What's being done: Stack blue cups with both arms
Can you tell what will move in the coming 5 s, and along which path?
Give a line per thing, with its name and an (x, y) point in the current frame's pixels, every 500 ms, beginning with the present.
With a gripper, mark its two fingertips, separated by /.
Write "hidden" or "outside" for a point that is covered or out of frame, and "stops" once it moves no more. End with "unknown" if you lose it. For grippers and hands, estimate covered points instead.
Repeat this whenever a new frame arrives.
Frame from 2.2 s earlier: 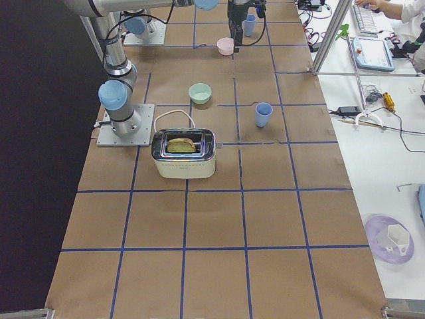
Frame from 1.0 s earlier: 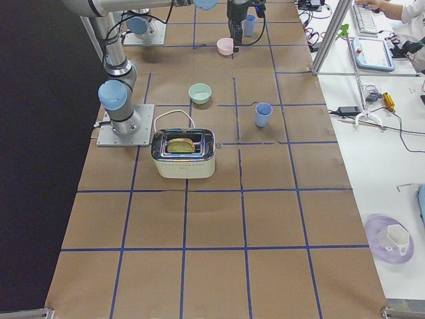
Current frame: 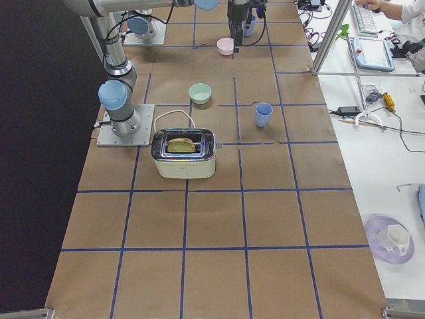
blue cup: (264, 115) (264, 115) (264, 115) (264, 115) (264, 115) (263, 115) (263, 115) (263, 114) (263, 111) (263, 108) (264, 95)
blue cup: (249, 25) hidden hidden hidden (255, 34) (253, 44) (251, 54) (250, 59) hidden hidden hidden
robot's left gripper: (247, 21)/(247, 29) (246, 22)/(247, 29) (247, 26)/(247, 27) (251, 25)/(251, 26) (257, 36)/(257, 37) (254, 53)/(254, 53) (249, 58)/(249, 59) (251, 59)/(251, 59) (252, 61)/(252, 62) (254, 53)/(252, 61) (251, 28)/(249, 38)
robot's right gripper: (234, 39)/(236, 52) (236, 46)/(239, 60) (243, 72)/(247, 88) (255, 87)/(258, 103) (260, 100)/(263, 116) (261, 105)/(264, 120) (264, 107)/(267, 122) (262, 111)/(265, 125) (262, 116)/(264, 123) (263, 115)/(264, 116) (262, 95)/(262, 96)

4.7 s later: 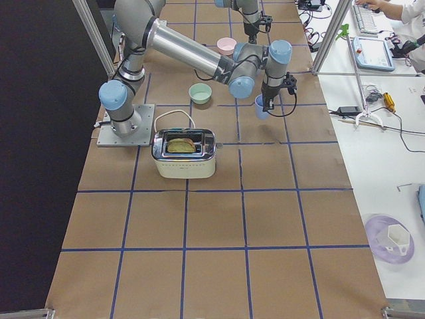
blue cup: (263, 107) (264, 89) (266, 70) (266, 56) (262, 53) (257, 50) (254, 47) (255, 49) (255, 51) (256, 53) (257, 57)
robot's left gripper: (254, 46)/(253, 57) (248, 16)/(246, 26) outside/(233, 4) outside stops
robot's right gripper: (264, 110)/(264, 111) (261, 88)/(261, 89) (264, 71)/(264, 71) (268, 54)/(268, 55) (263, 43)/(263, 44) (257, 41)/(257, 42) (254, 47)/(255, 48) (256, 50)/(256, 50) (257, 51)/(257, 51) (255, 52)/(255, 54) (256, 47)/(257, 55)

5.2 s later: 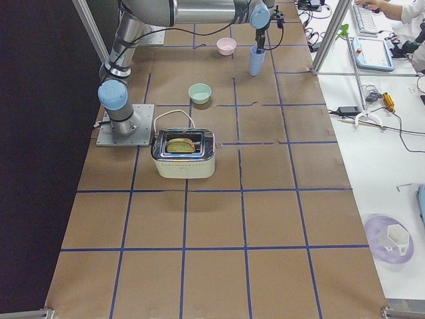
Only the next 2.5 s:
robot's right gripper: (257, 42)/(258, 53) (251, 34)/(251, 46) (232, 34)/(232, 48) (221, 33)/(220, 46) (225, 34)/(225, 47) (228, 34)/(229, 48)

